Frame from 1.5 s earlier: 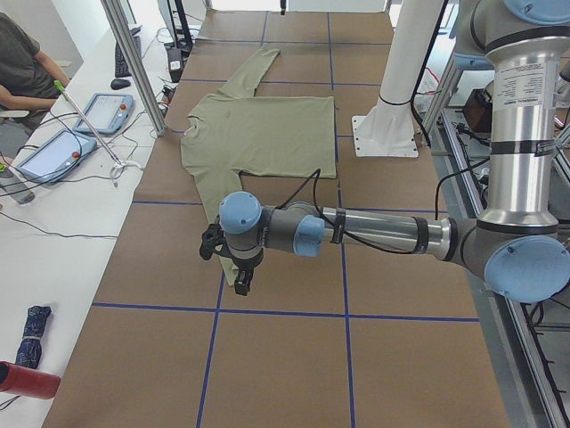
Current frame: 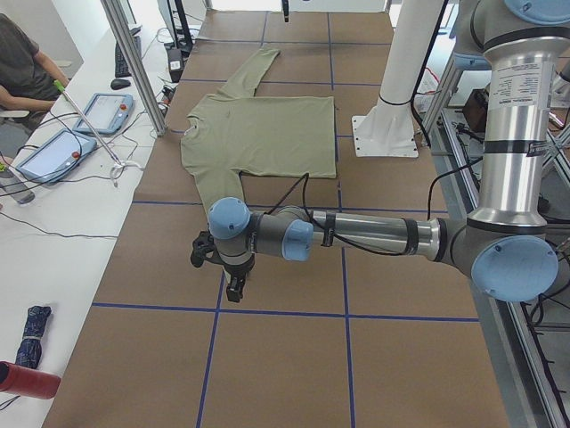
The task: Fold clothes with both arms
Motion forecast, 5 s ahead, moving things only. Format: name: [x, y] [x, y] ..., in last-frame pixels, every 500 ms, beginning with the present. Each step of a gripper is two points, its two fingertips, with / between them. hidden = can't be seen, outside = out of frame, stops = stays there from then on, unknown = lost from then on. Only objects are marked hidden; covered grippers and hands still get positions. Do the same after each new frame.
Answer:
robot's left gripper: [239, 295]/[247, 266] [237, 290]/[248, 261] [240, 281]/[251, 251] [240, 277]/[251, 248] [240, 276]/[251, 247] [240, 276]/[251, 247] [240, 276]/[251, 247] [240, 275]/[251, 247] [239, 274]/[251, 245] stops
robot's right gripper: [287, 23]/[286, 15] [283, 28]/[281, 22] [270, 40]/[269, 35] [265, 47]/[267, 40] [263, 47]/[267, 41] [261, 48]/[265, 42] [262, 50]/[266, 44] [263, 50]/[266, 46] [264, 49]/[264, 48] [257, 46]/[257, 46] [243, 61]/[244, 61]

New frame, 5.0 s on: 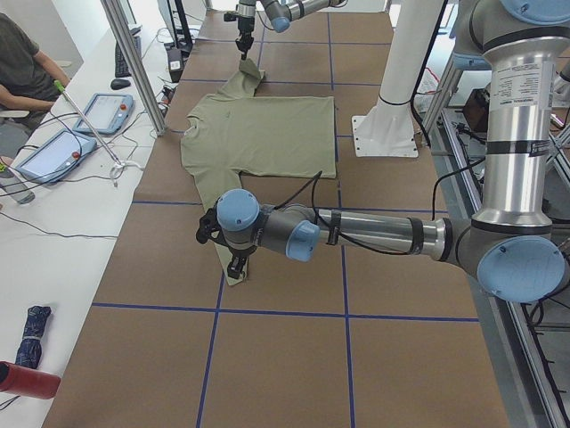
robot's left gripper: [239, 270]/[251, 242] [239, 272]/[251, 244] [240, 273]/[252, 244] [240, 273]/[252, 245] [240, 274]/[252, 245] [242, 275]/[254, 247] [244, 277]/[255, 248] [247, 272]/[256, 244] [229, 275]/[239, 248] [227, 276]/[232, 251] [230, 280]/[234, 261]
robot's right gripper: [245, 58]/[245, 58] [222, 90]/[223, 89] [221, 120]/[221, 120] [222, 131]/[223, 131] [222, 136]/[223, 136] [221, 138]/[221, 138] [221, 142]/[221, 142] [215, 143]/[225, 139] [224, 125]/[235, 121] [239, 103]/[249, 101] [243, 100]/[253, 98]

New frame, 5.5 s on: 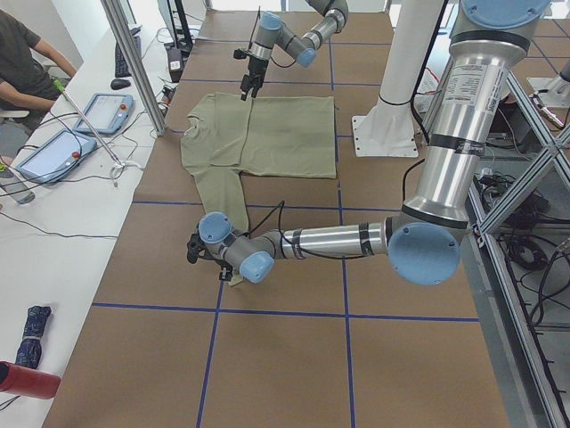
olive green long-sleeve shirt: [248, 148] [248, 148] [248, 148] [248, 147] [250, 145] [253, 141] [255, 138] [256, 136] stops
robot's left gripper: [229, 274]/[232, 257] [231, 271]/[233, 260] [233, 269]/[235, 261] [234, 250]/[234, 250] [224, 191]/[224, 191] [231, 116]/[231, 116] [233, 74]/[233, 74] [250, 80]/[250, 80] [257, 87]/[255, 77] [256, 95]/[253, 78] [243, 119]/[242, 101]
robot's right gripper: [243, 100]/[253, 98] [243, 101]/[253, 98] [244, 101]/[253, 98] [244, 99]/[253, 97] [250, 81]/[259, 80] [255, 66]/[263, 64] [256, 59]/[265, 57] [256, 53]/[265, 52] [257, 52]/[266, 50] [265, 58]/[274, 56] [287, 82]/[296, 78]

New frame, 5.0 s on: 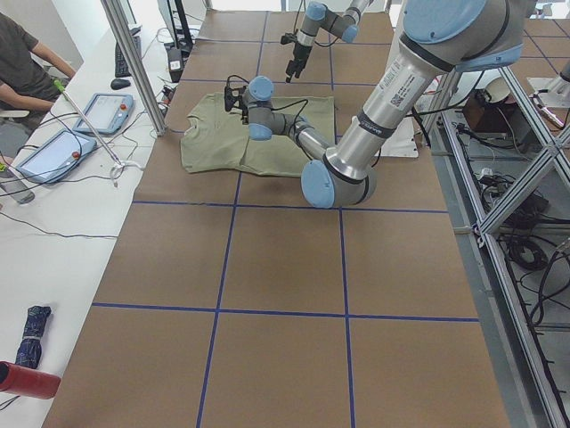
robot's left gripper: [243, 118]/[243, 100] [236, 129]/[236, 112] [236, 131]/[236, 113] [236, 131]/[236, 114] [236, 131]/[236, 114] [237, 132]/[237, 114] [250, 149]/[249, 132] [291, 156]/[287, 139] [323, 169]/[317, 155] [331, 177]/[325, 165] [333, 180]/[328, 171]
robot's right gripper: [285, 81]/[294, 77] [306, 96]/[315, 90] [319, 101]/[327, 94] [324, 102]/[332, 95] [326, 102]/[331, 97] [330, 100]/[330, 100] stops

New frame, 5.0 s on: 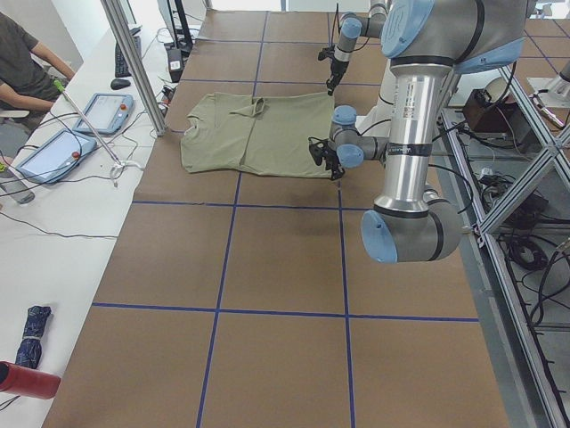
olive green long-sleeve shirt: [258, 135] [258, 133] [265, 130] [262, 131] [256, 133] [251, 134] [245, 134] stops
robot's left gripper: [333, 180]/[328, 171] [334, 172]/[334, 172] [347, 156]/[347, 155] [357, 137]/[356, 137] [315, 131]/[315, 130] [270, 143]/[270, 142] [251, 147]/[251, 147] [233, 157]/[233, 156] [226, 160]/[226, 159] [223, 164]/[223, 163] [219, 167]/[219, 164]
robot's right gripper: [330, 95]/[330, 95] [329, 95]/[330, 95] [334, 88]/[335, 88] [339, 77]/[339, 77] [308, 73]/[308, 73] [268, 75]/[268, 75] [250, 76]/[250, 76] [238, 85]/[238, 84] [233, 87]/[233, 86] [228, 90]/[230, 89] [222, 91]/[225, 88]

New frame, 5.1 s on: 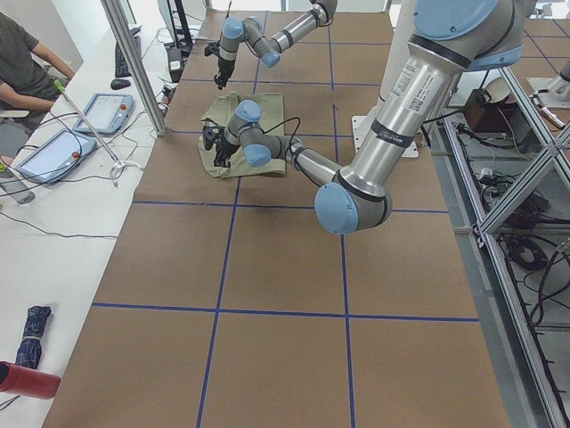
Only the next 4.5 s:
olive green long-sleeve shirt: [242, 135] [242, 135] [242, 135] [242, 135] [242, 135] [242, 135] [242, 135] [244, 133] [258, 127] [291, 117]
robot's left gripper: [216, 166]/[216, 163] [213, 162]/[212, 157] [214, 161]/[213, 155] [214, 162]/[213, 155] [214, 161]/[213, 155] [214, 162]/[213, 155] [214, 162]/[213, 155] [214, 161]/[213, 155] [226, 156]/[225, 150] [241, 149]/[240, 140]
robot's right gripper: [221, 90]/[224, 87] [240, 82]/[244, 80] [260, 93]/[268, 89] [267, 98]/[275, 94] [275, 95]/[282, 91] [279, 98]/[285, 94] [281, 97]/[282, 96] [282, 93]/[282, 93] [305, 83]/[305, 83] [344, 88]/[344, 88]

